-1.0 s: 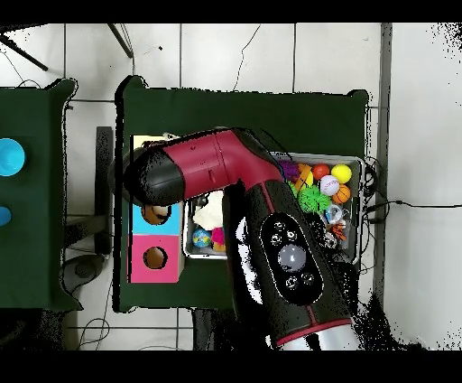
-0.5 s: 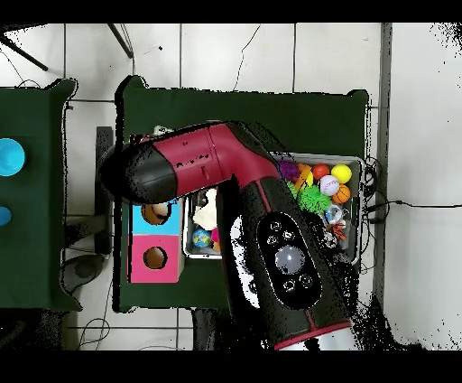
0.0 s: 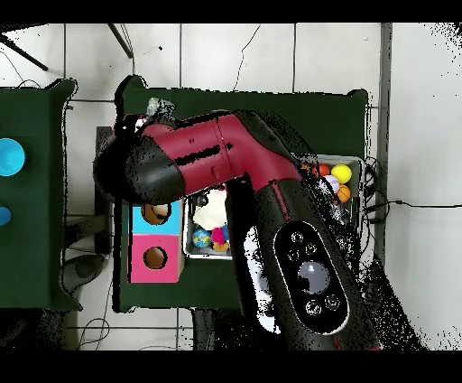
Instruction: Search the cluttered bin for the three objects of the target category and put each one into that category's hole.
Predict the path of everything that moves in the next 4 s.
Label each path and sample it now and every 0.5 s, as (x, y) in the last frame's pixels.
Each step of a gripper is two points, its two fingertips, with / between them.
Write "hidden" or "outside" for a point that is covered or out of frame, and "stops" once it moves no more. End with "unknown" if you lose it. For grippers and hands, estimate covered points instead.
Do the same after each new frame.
gripper: (167, 116)/(169, 117) (171, 106)/(173, 107) (167, 123)/(168, 124) (167, 123)/(168, 124) (166, 124)/(167, 124) (167, 187)/(169, 187) (170, 208)/(171, 208) (164, 214)/(166, 214) (163, 217)/(164, 217)

